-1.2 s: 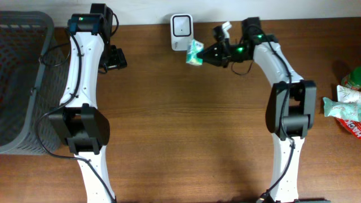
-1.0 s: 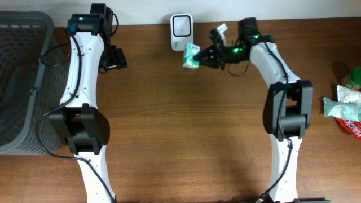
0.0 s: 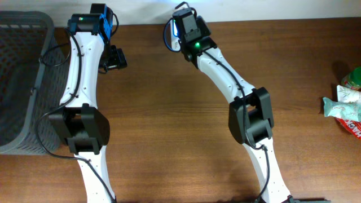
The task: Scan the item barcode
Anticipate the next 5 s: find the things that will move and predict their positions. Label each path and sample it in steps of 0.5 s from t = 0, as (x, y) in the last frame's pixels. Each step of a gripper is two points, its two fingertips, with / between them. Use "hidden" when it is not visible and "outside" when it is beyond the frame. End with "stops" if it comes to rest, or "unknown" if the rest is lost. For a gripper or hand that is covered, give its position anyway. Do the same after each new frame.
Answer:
robot's right gripper: (198, 22)/(198, 22) (342, 68)/(342, 68) outside outside (298, 86)/(334, 103) (286, 141)/(322, 155) (256, 123)/(285, 124) (251, 122)/(279, 118) (254, 122)/(281, 121) (258, 122)/(288, 121) (258, 122)/(288, 121)

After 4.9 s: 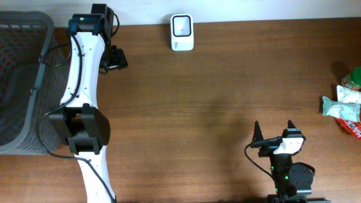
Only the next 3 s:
robot's left gripper: (89, 75)/(117, 69) (90, 61)/(120, 50) (96, 120)/(126, 117) (87, 134)/(116, 128) (91, 129)/(123, 129) (89, 131)/(119, 128) (89, 131)/(119, 128)

